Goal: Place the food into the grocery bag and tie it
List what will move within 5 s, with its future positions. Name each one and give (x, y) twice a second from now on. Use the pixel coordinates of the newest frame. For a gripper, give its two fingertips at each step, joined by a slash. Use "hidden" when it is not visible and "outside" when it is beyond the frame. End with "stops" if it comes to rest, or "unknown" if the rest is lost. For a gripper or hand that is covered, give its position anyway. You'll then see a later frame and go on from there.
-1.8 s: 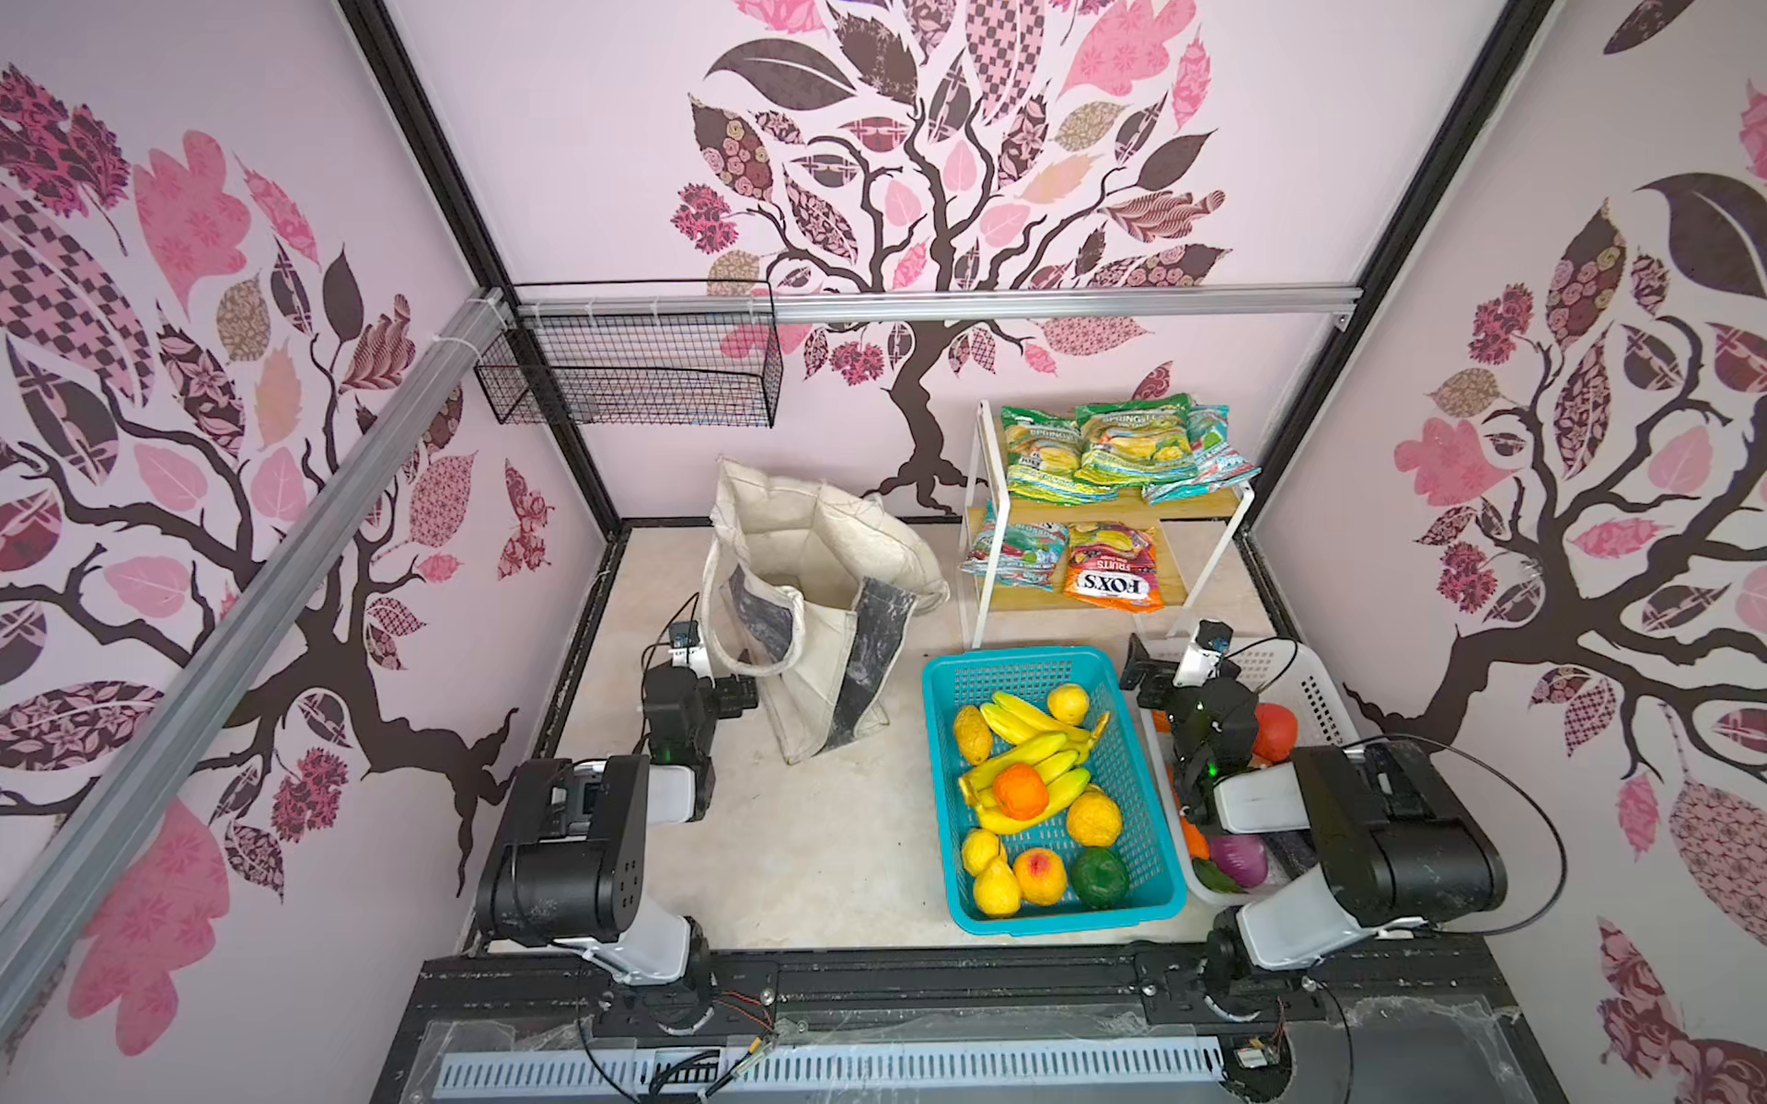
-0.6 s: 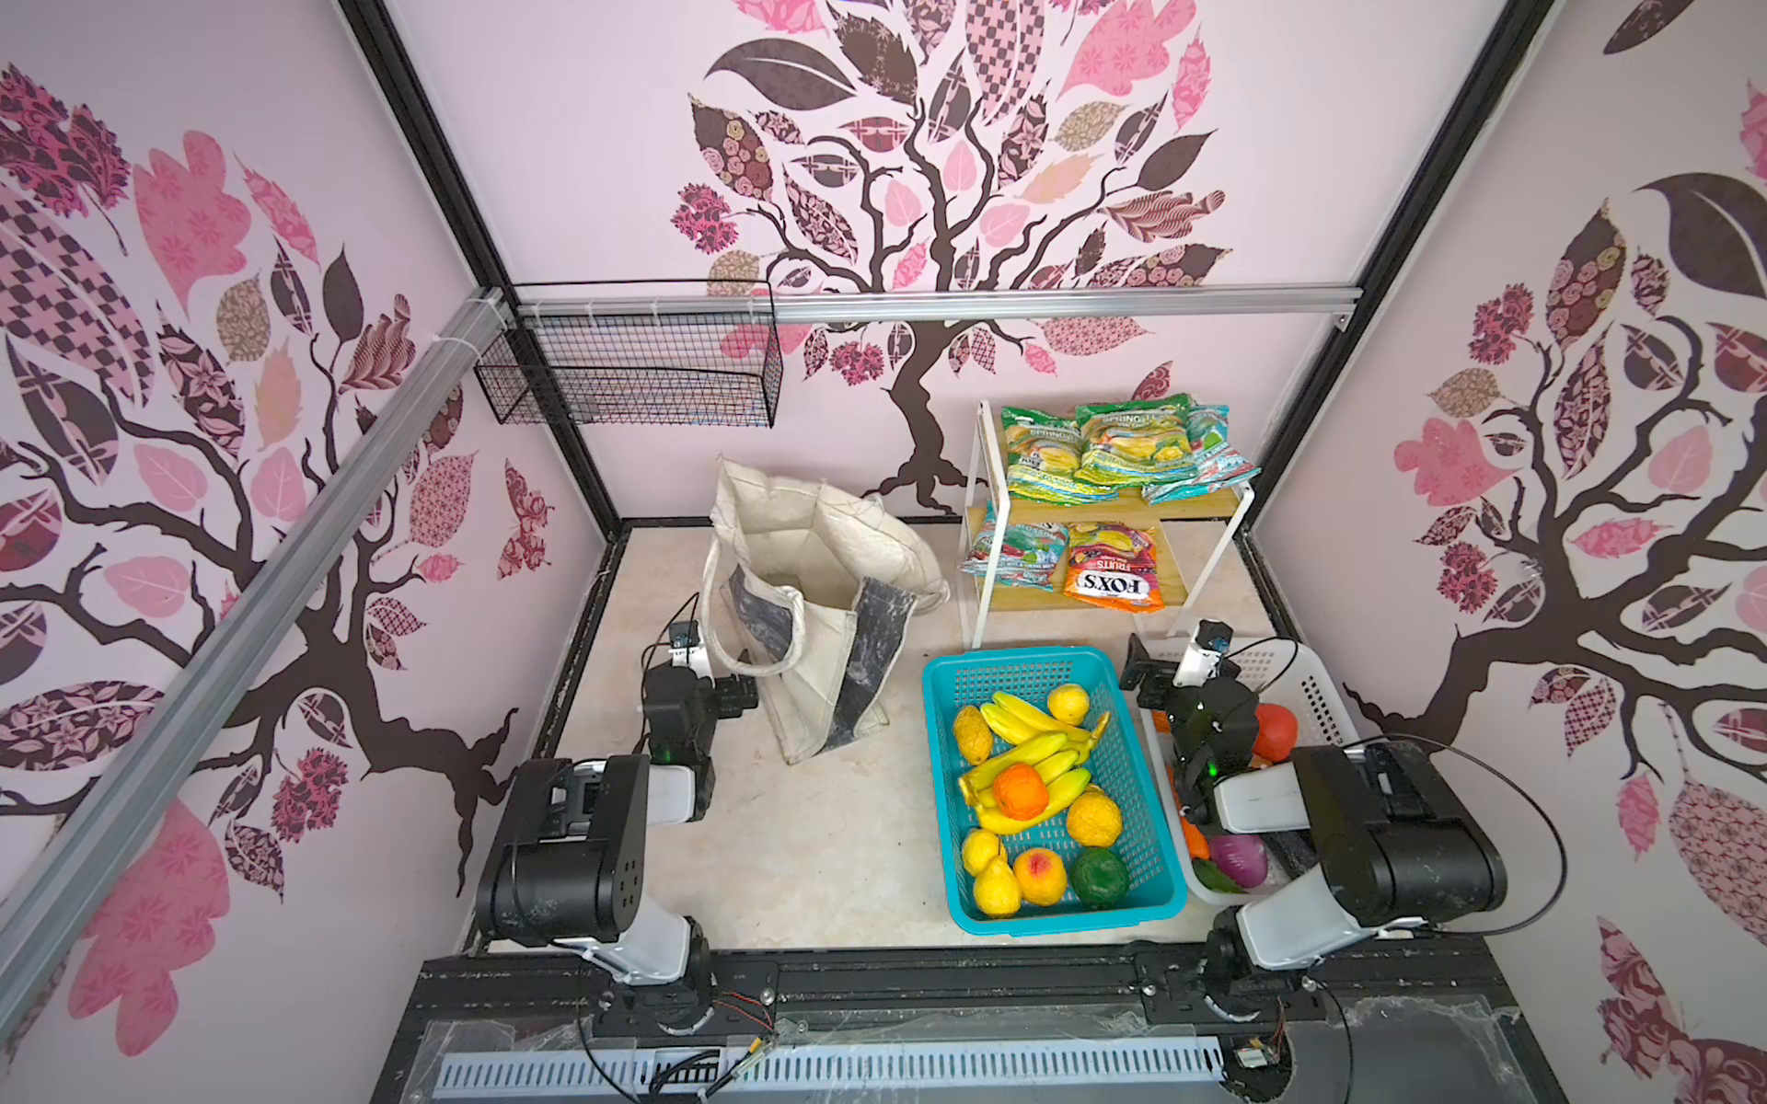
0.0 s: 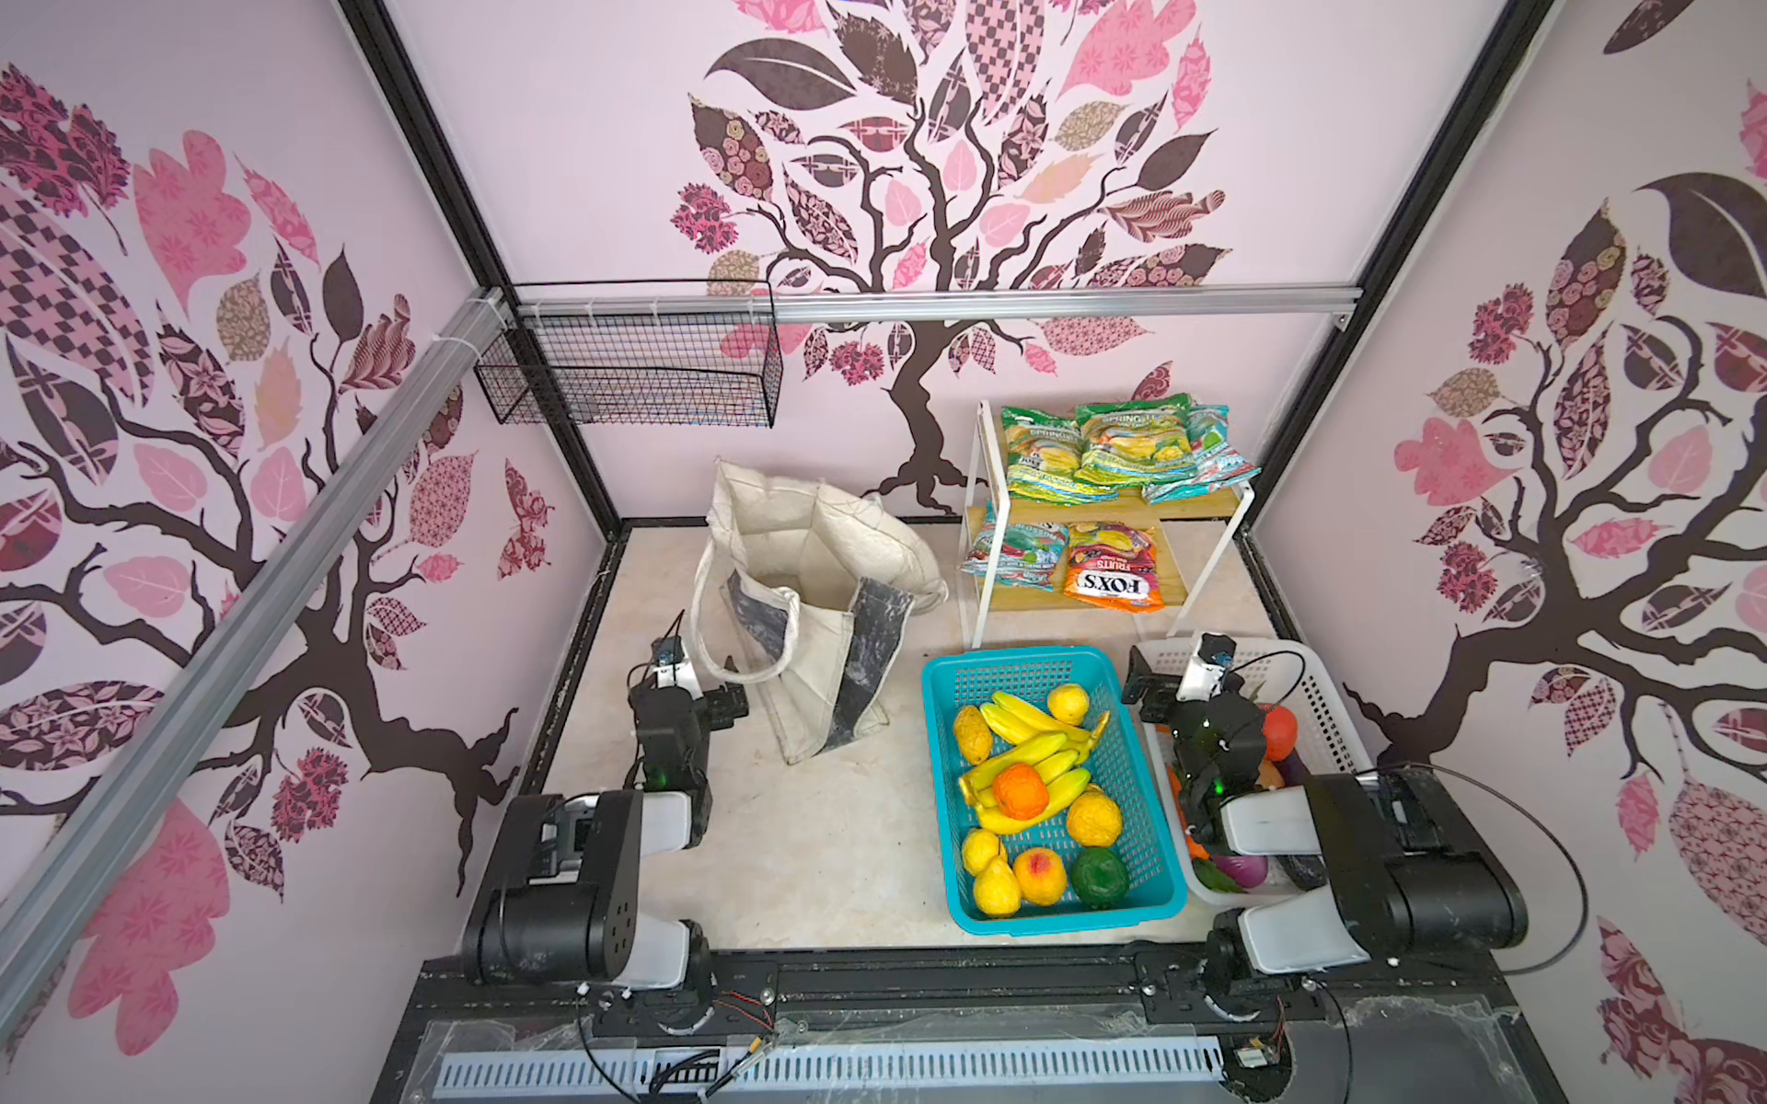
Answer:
cream canvas grocery bag: (817, 602) (817, 602) (817, 602) (817, 602) (817, 602) (817, 602) (817, 602) (803, 604) (795, 642) (795, 667) (806, 671)
robot's left gripper: (660, 671)/(726, 659) (643, 673)/(715, 664) (679, 675)/(753, 687) (606, 708)/(651, 668) (709, 567)/(776, 543) (873, 552)/(945, 577) (878, 576)/(936, 619) (890, 595)/(892, 597) (849, 659)/(851, 661) (841, 727)/(850, 733) (731, 646)/(817, 649)
robot's right gripper: (1134, 650)/(1200, 655) (1132, 641)/(1197, 646) (1095, 634)/(1142, 643) (1095, 643)/(1137, 639) (1089, 645)/(1126, 638) (1062, 649)/(1101, 642) (1061, 647)/(1100, 651) (1061, 644)/(1097, 649) (1044, 644)/(1073, 656) (966, 654)/(1003, 662) (938, 645)/(979, 653)

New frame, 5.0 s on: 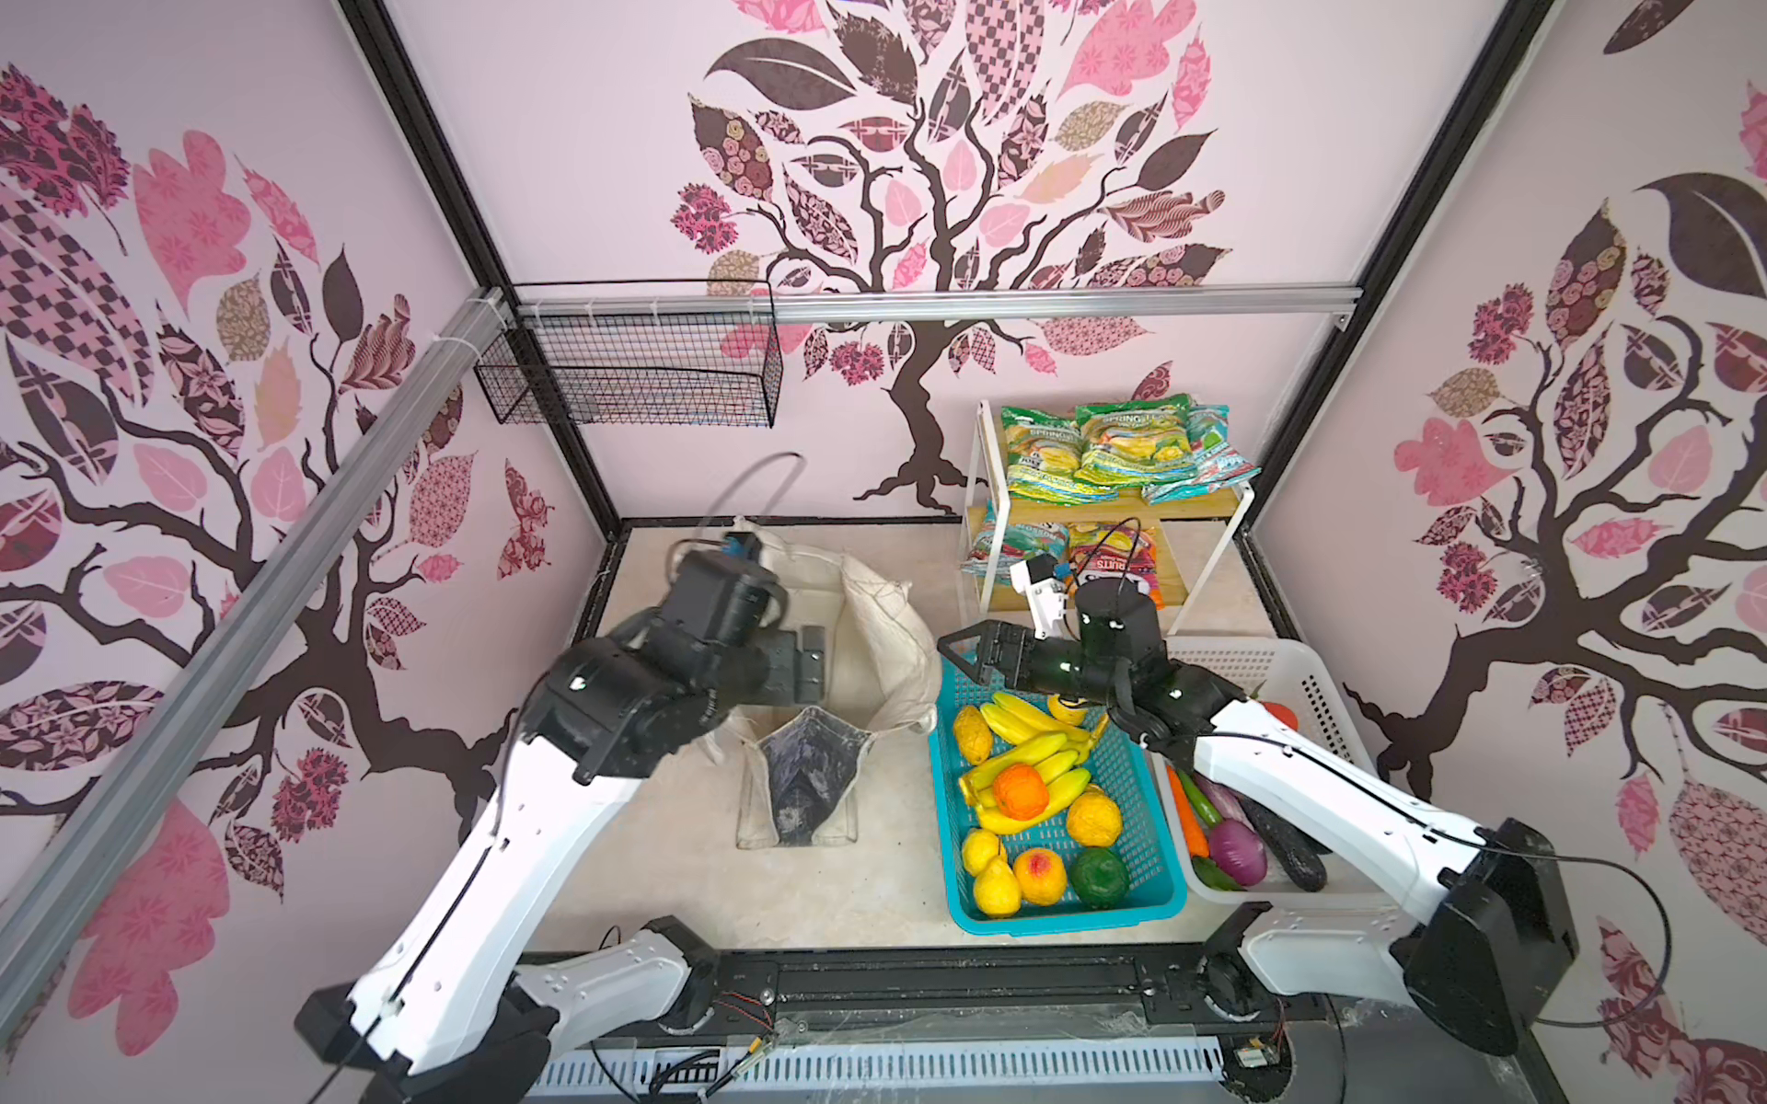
cream canvas grocery bag: (806, 671) (806, 671) (808, 666) (818, 661) (835, 680) (841, 684) (839, 686) (825, 696) stops
robot's left gripper: (731, 646)/(817, 649) (676, 661)/(727, 646) (698, 651)/(699, 650) (645, 638)/(647, 638) (681, 656)/(683, 656) (715, 657)/(717, 657) (724, 654)/(725, 654) (697, 673)/(698, 673) (691, 685)/(693, 685) stops
robot's right gripper: (938, 645)/(979, 653) (910, 662)/(950, 668) (896, 649)/(898, 649) (946, 637)/(948, 636) (980, 657)/(982, 657) (933, 659)/(961, 653) (951, 648)/(1014, 638) (1012, 681)/(1077, 678) (1031, 756)/(1094, 752) (1002, 792)/(1054, 781) (1002, 801)/(1045, 788)

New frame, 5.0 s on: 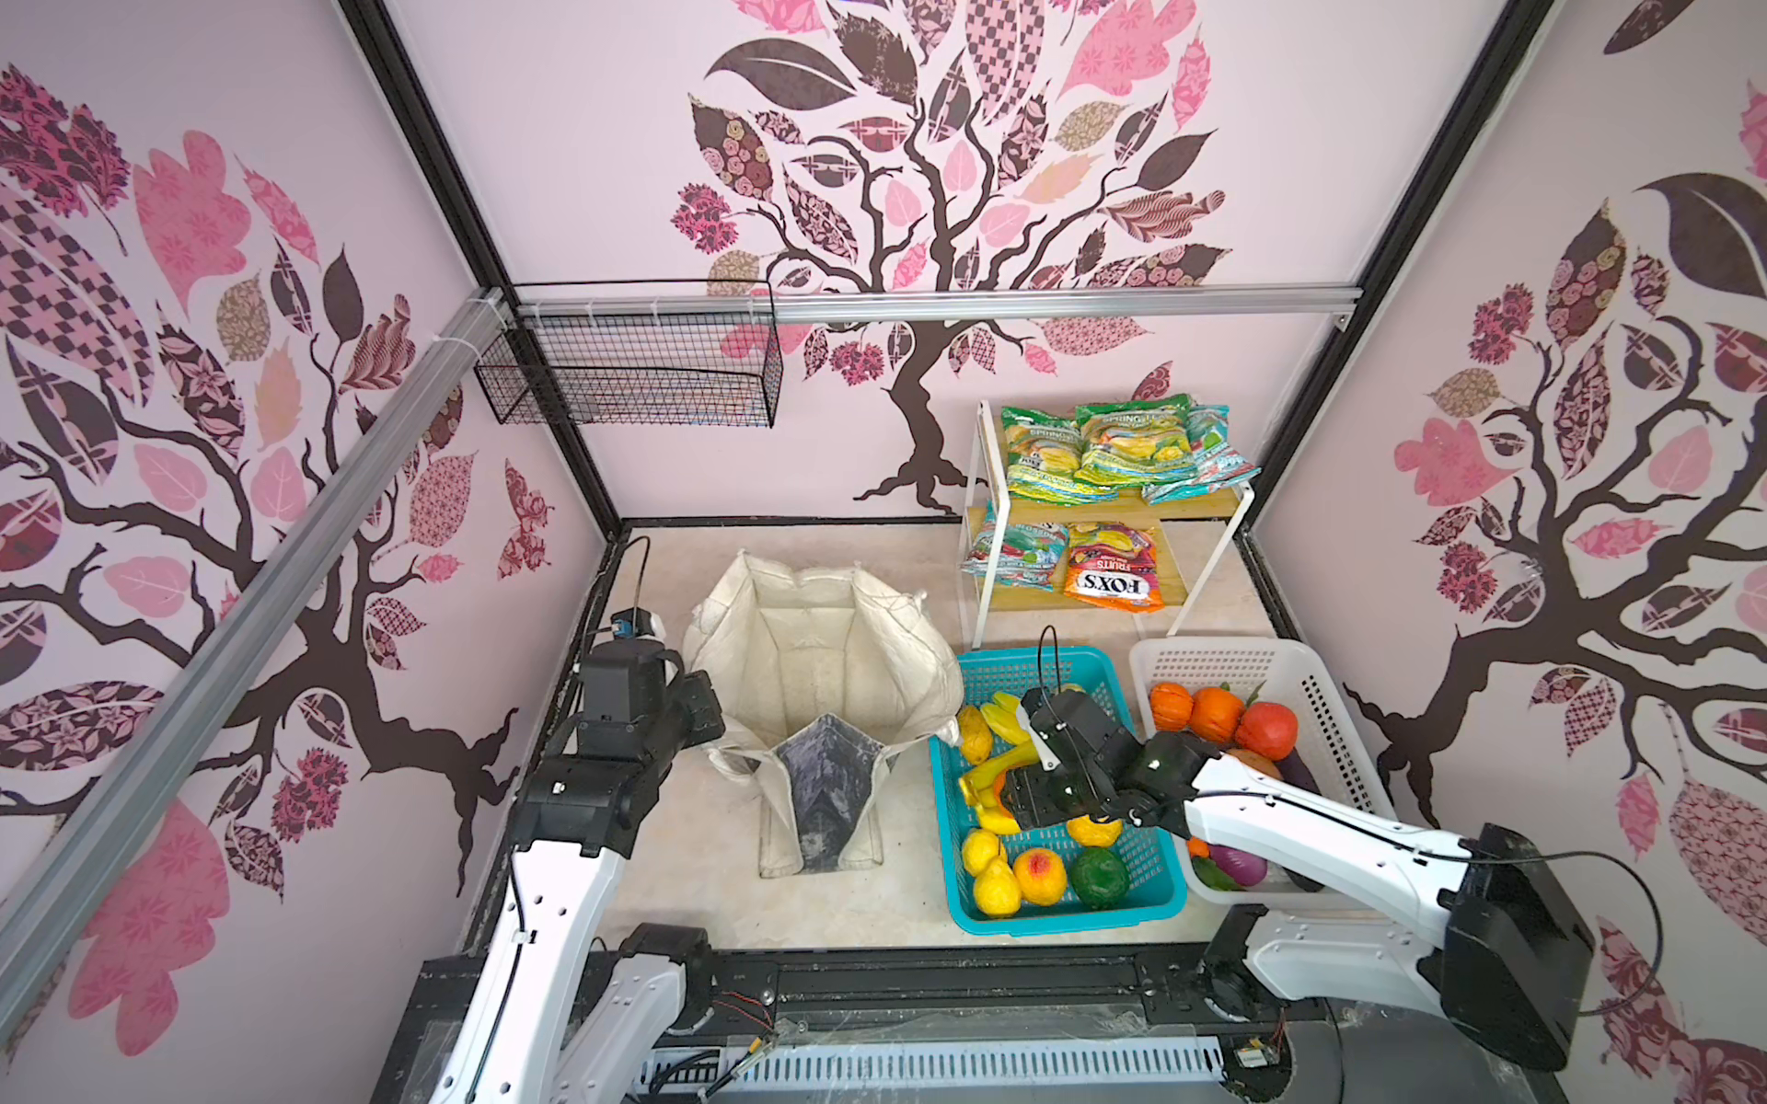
orange: (1019, 792) (1013, 787) (1024, 748) (935, 688) (850, 646) (803, 673) (809, 687) (812, 689) (816, 678) stops
robot's right gripper: (1002, 800)/(1045, 788) (1003, 804)/(1033, 793) (1010, 761)/(1042, 751) (959, 665)/(991, 651) (837, 661)/(867, 642) (794, 694)/(820, 673) (787, 720)/(813, 702) (802, 699)/(830, 687) (789, 708)/(838, 685) (782, 637)/(845, 610) (918, 651)/(985, 620)

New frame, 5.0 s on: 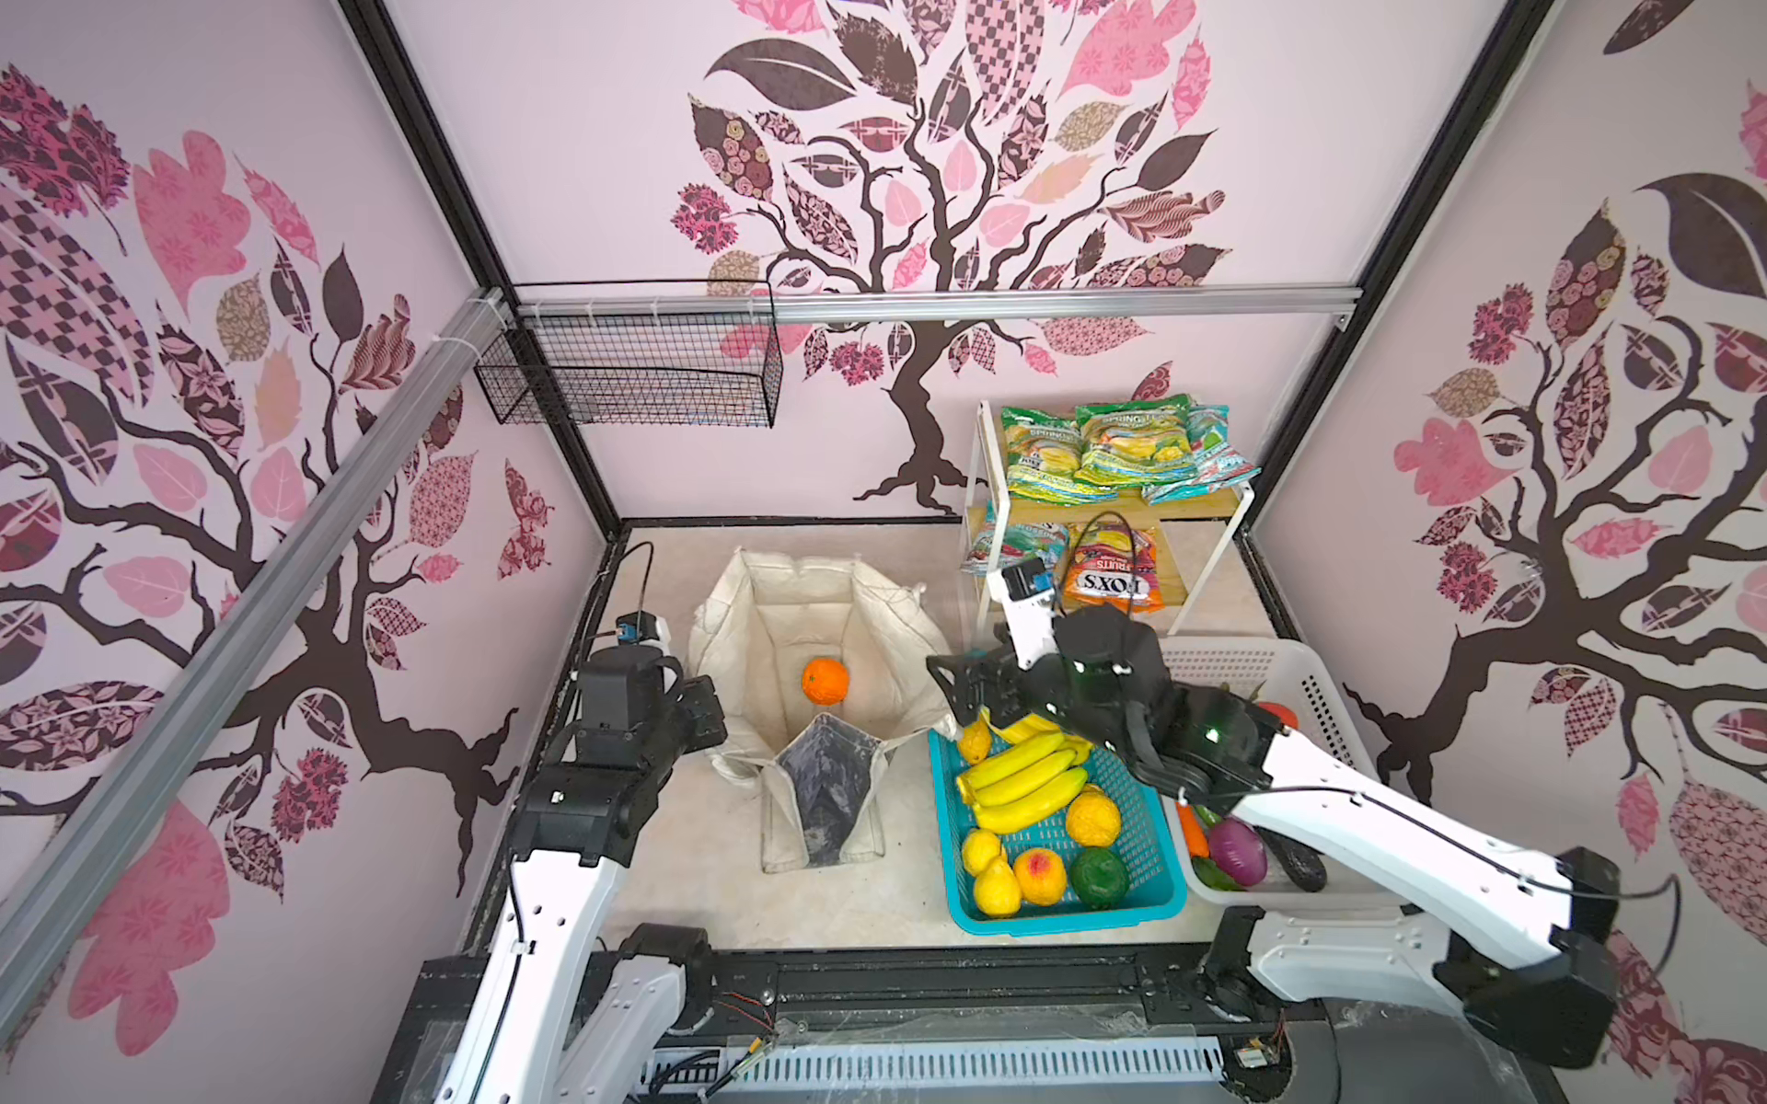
yellow banana bunch: (1027, 784) (1027, 784) (1027, 784) (1027, 784) (1027, 784) (1022, 778) (1022, 776) (1024, 776) (1014, 762) (999, 738) (980, 706)
robot's right gripper: (927, 662)/(992, 630) (989, 748)/(1050, 717) (967, 794)/(1009, 769) (962, 790)/(997, 770) (953, 790)/(990, 769) (951, 784)/(987, 770) (946, 779)/(987, 767) (951, 769)/(975, 762) (970, 753)/(982, 750) (986, 755)/(992, 752) (1012, 731)/(1018, 728)

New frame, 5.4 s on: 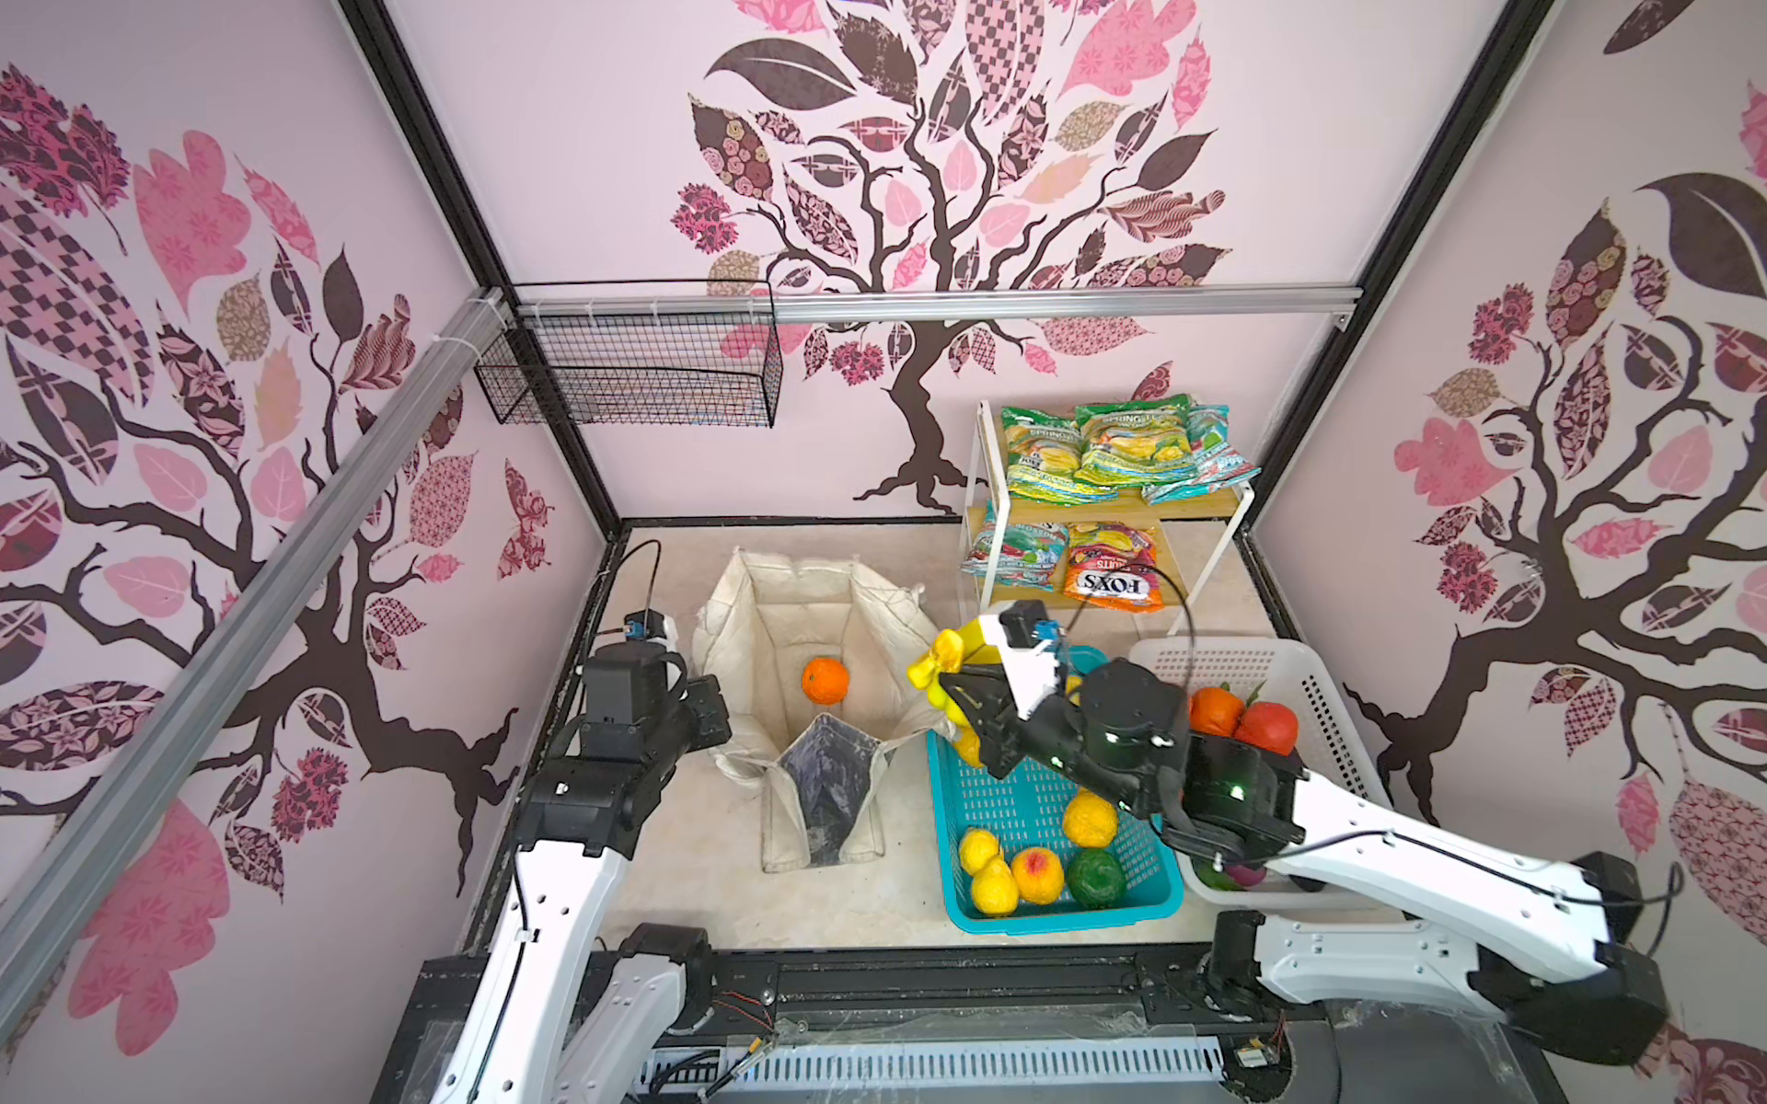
yellow banana bunch: (966, 682) (859, 696) (798, 720) (817, 734) (827, 741) (833, 739) stops
robot's right gripper: (939, 679)/(945, 673) (783, 693)/(789, 688) (765, 718)/(771, 713) (783, 737)/(788, 734) (790, 745)/(795, 741) (793, 756)/(803, 749) (788, 760)/(843, 726) (855, 690)/(919, 664) (1002, 740)/(1070, 718) (996, 804)/(1044, 785) (988, 858)/(1021, 842)

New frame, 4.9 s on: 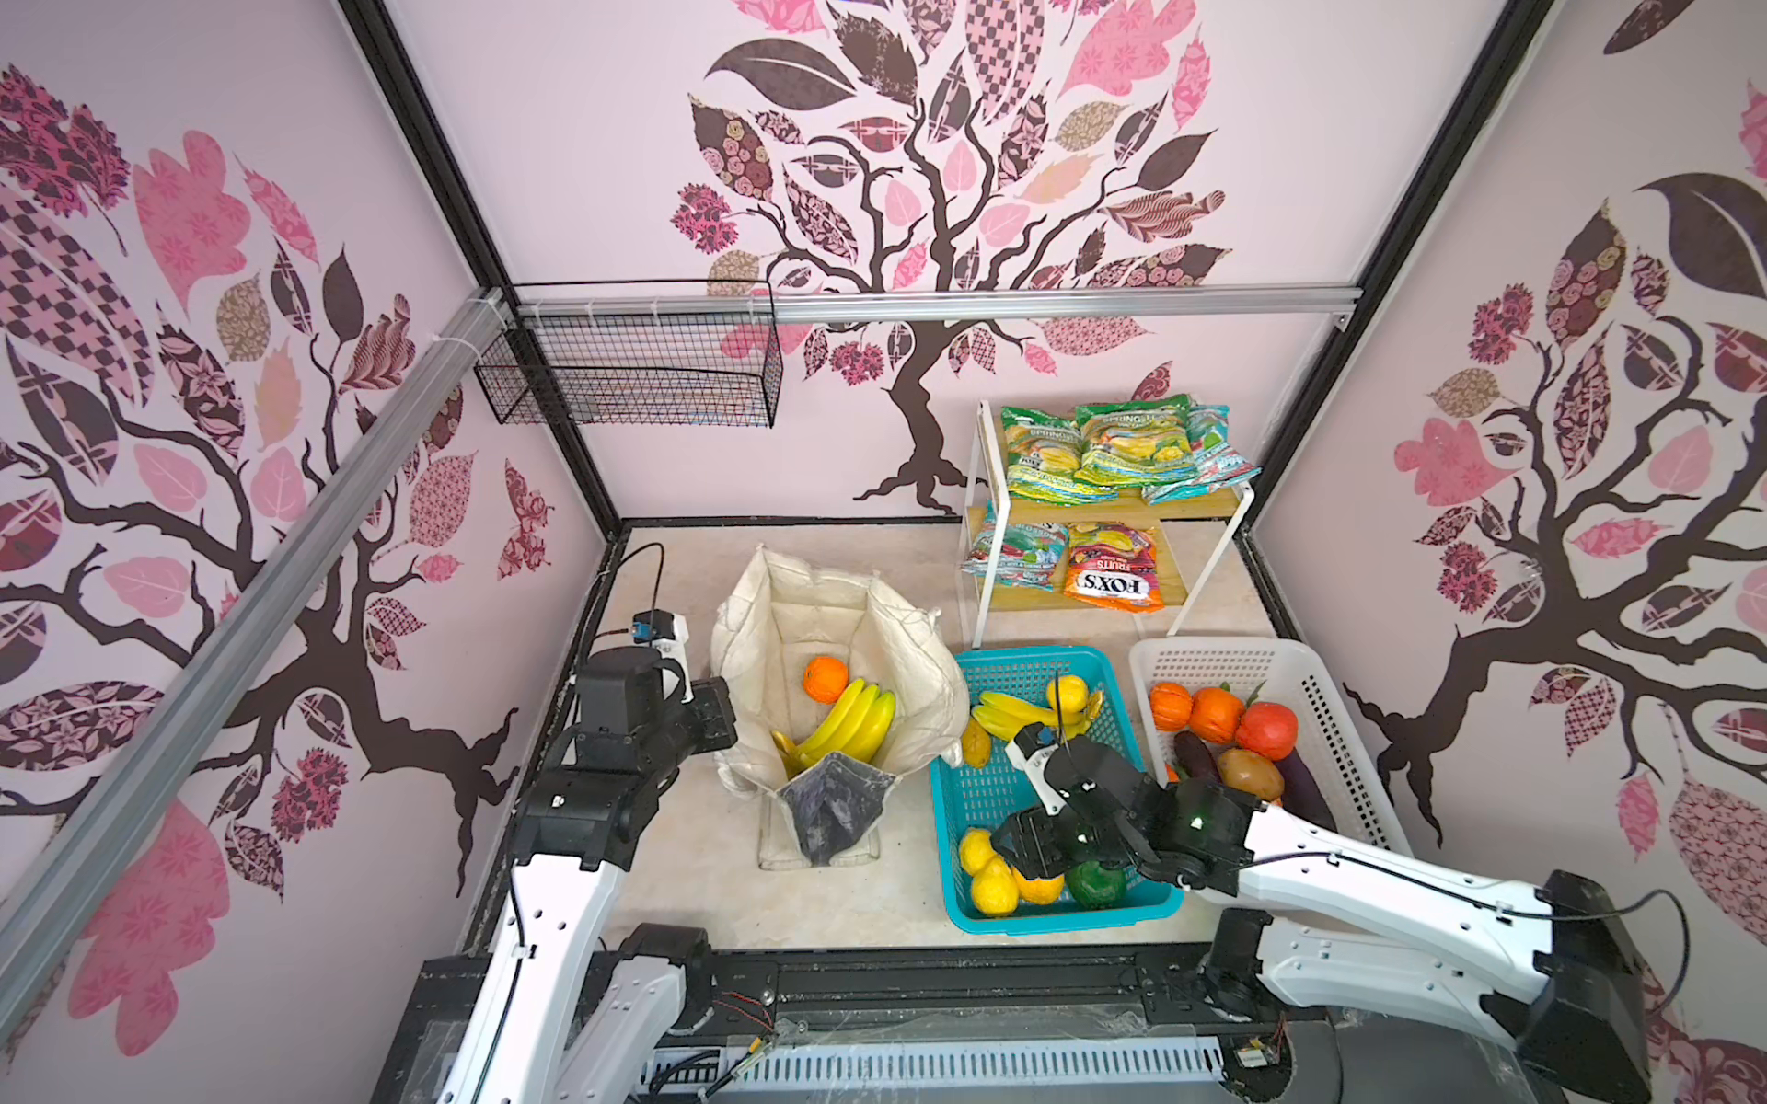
yellow lemon: (980, 850) (980, 850) (981, 850) (988, 850) (990, 829) (991, 802) (969, 748) (901, 727) (838, 712) (806, 735) (803, 723)
robot's right gripper: (992, 844)/(1025, 829) (982, 880)/(1016, 863) (968, 876)/(1008, 857) (975, 864)/(1009, 848) (971, 836)/(1003, 823) (979, 816)/(1011, 804) (982, 741)/(1014, 724) (892, 718)/(922, 695) (828, 728)/(854, 704) (795, 753)/(821, 730) (798, 752)/(828, 730)

